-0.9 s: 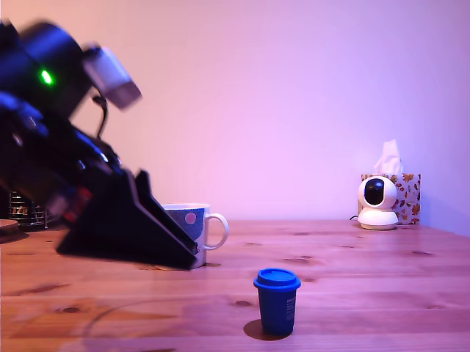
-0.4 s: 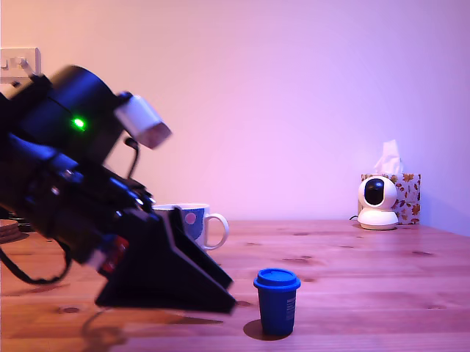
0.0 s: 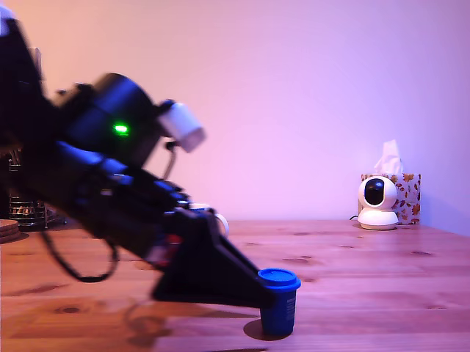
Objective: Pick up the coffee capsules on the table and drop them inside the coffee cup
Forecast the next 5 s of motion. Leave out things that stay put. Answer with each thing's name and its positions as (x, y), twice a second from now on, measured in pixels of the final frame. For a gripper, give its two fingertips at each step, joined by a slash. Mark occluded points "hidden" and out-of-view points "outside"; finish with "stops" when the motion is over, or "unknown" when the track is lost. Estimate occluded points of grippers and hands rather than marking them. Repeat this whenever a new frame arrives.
blue coffee capsule: (277, 302) (279, 304) (282, 304) (288, 292) (278, 218) (236, 146) (202, 125) (191, 151) (185, 186) (178, 221) (178, 221)
gripper: (269, 287)/(280, 304) (300, 296)/(314, 315) (298, 312)/(307, 325) (300, 309)/(308, 318) (293, 233)/(303, 232) (241, 140)/(253, 135) (200, 132)/(214, 127) (185, 148)/(199, 145) (176, 175)/(190, 172) (165, 177)/(192, 173) (163, 180)/(181, 177)

